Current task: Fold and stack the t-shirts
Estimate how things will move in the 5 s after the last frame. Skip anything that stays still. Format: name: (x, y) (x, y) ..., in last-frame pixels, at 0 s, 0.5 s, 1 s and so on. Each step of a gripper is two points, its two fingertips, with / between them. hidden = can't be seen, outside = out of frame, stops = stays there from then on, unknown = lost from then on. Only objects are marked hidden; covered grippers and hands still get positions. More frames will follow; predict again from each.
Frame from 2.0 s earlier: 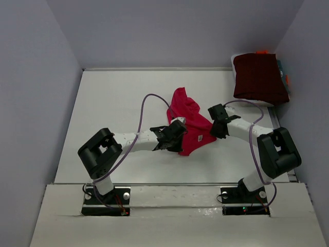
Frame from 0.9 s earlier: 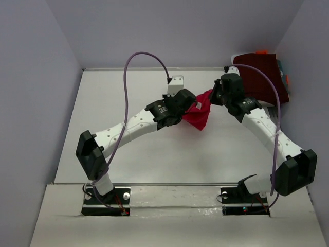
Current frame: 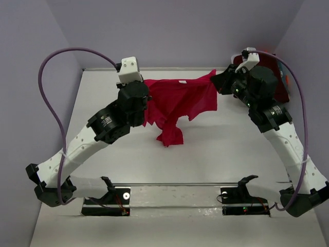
pink-red t-shirt: (178, 102) (172, 107) (170, 109) (169, 109) (168, 105) (164, 89) (173, 91) (162, 102) (157, 104) (160, 102) (161, 104)
robot's left gripper: (138, 82)/(138, 82) (127, 81)/(127, 81) (115, 80)/(115, 80) (113, 78)/(113, 78) (111, 74)/(111, 74) (98, 52)/(98, 52) (98, 53)/(98, 53) (97, 60)/(97, 60) (108, 67)/(108, 67) (119, 61)/(119, 61) (127, 62)/(127, 62)
robot's right gripper: (214, 75)/(214, 75) (216, 73)/(217, 73) (220, 72)/(220, 72) (224, 74)/(224, 74) (223, 70)/(223, 70) (229, 44)/(229, 44) (246, 53)/(246, 53) (234, 52)/(234, 52) (209, 68)/(209, 68) (204, 69)/(204, 69) (200, 59)/(200, 59)

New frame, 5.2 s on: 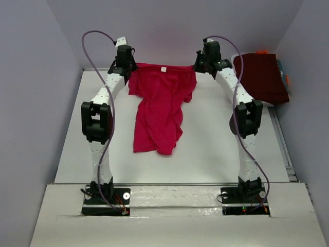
pink-red t-shirt: (160, 105) (167, 108) (170, 109) stops
robot's left gripper: (130, 64)/(130, 64) (114, 63)/(127, 58) (123, 66)/(138, 61) (138, 104)/(152, 98) (137, 122)/(150, 114) (135, 134)/(148, 126) (132, 141)/(144, 132) (130, 141)/(141, 132) (139, 136)/(144, 132) (141, 137)/(141, 137) (141, 137)/(141, 137)
robot's right gripper: (196, 67)/(196, 67) (205, 65)/(207, 65) (203, 65)/(216, 68) (191, 70)/(201, 73) (178, 82)/(187, 84) (178, 85)/(187, 87) (178, 86)/(187, 87) (178, 86)/(187, 87) (179, 83)/(189, 84) (181, 72)/(192, 72) (182, 80)/(191, 81)

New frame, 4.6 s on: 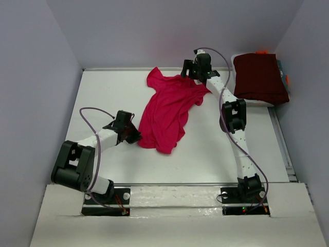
pink-red t-shirt: (170, 110) (170, 110) (169, 112) (170, 112) (169, 112) (168, 119) (167, 127) stops
robot's left gripper: (141, 137)/(141, 137) (141, 137)/(141, 137) (137, 135)/(137, 135) (126, 122)/(126, 122) (123, 102)/(123, 102) (118, 95)/(118, 95) (118, 98)/(118, 98) stops
robot's right gripper: (181, 74)/(192, 74) (186, 81)/(189, 81) (191, 83)/(191, 83) (204, 86)/(204, 86) (210, 107)/(210, 107) (206, 123)/(207, 123) (188, 126)/(204, 123) (198, 104)/(209, 105) (193, 110)/(204, 111) (196, 112)/(198, 112) (197, 110)/(197, 110)

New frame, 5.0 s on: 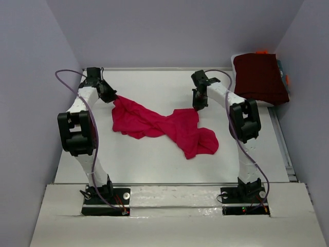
pink-red t-shirt: (167, 127) (168, 122) (168, 117) (161, 115) (162, 115) (170, 114) (173, 117) (179, 119) (168, 117) (159, 121) (151, 128)
robot's left gripper: (118, 98)/(118, 98) (122, 88)/(122, 88) (104, 99)/(104, 99) (87, 98)/(87, 98) (75, 92)/(75, 92) (72, 92)/(72, 92) (66, 95)/(66, 95) (65, 95)/(65, 95) (68, 87)/(68, 87) (95, 75)/(95, 75) (107, 90)/(107, 90)
robot's right gripper: (197, 110)/(197, 110) (206, 77)/(206, 77) (217, 87)/(217, 87) (232, 73)/(232, 73) (247, 68)/(247, 68) (268, 65)/(268, 65) (279, 63)/(279, 63) (303, 68)/(303, 68) (265, 46)/(265, 46) (208, 69)/(208, 69) (196, 87)/(196, 87)

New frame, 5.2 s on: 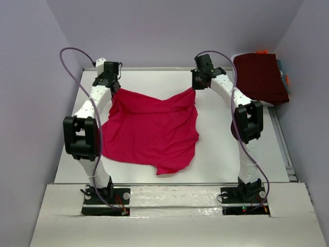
pink-red t-shirt: (148, 131) (152, 122) (150, 122) (150, 122) (150, 123) (150, 123) (150, 123) (150, 123) (151, 124) (152, 125) (153, 126)
robot's left gripper: (109, 88)/(109, 88) (109, 83)/(109, 83) (108, 80)/(108, 80) (109, 81)/(109, 81) (104, 85)/(112, 81) (102, 83)/(114, 76) (114, 92)/(127, 85) (119, 101)/(132, 95) (119, 110)/(132, 104) (119, 113)/(132, 107) (119, 116)/(132, 110)
robot's right gripper: (195, 88)/(195, 88) (209, 82)/(209, 82) (204, 84)/(204, 84) (200, 81)/(200, 81) (197, 77)/(197, 77) (191, 77)/(203, 79) (197, 90)/(199, 90) (196, 108)/(196, 108) (199, 114)/(200, 114) (205, 124)/(205, 124) (208, 133)/(208, 133)

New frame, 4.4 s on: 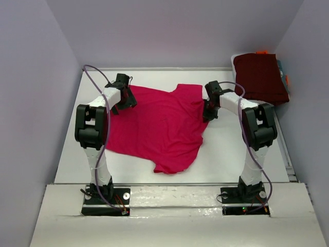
robot's left gripper: (119, 113)/(132, 107) (119, 116)/(132, 110) (118, 117)/(131, 111) (116, 103)/(129, 96) (121, 97)/(133, 91) (118, 90)/(130, 84) (119, 88)/(124, 85) (118, 92)/(121, 90) (120, 91)/(124, 89) stops
robot's right gripper: (204, 121)/(204, 121) (207, 130)/(207, 130) (208, 132)/(208, 132) (203, 120)/(203, 120) (196, 111)/(196, 111) stops

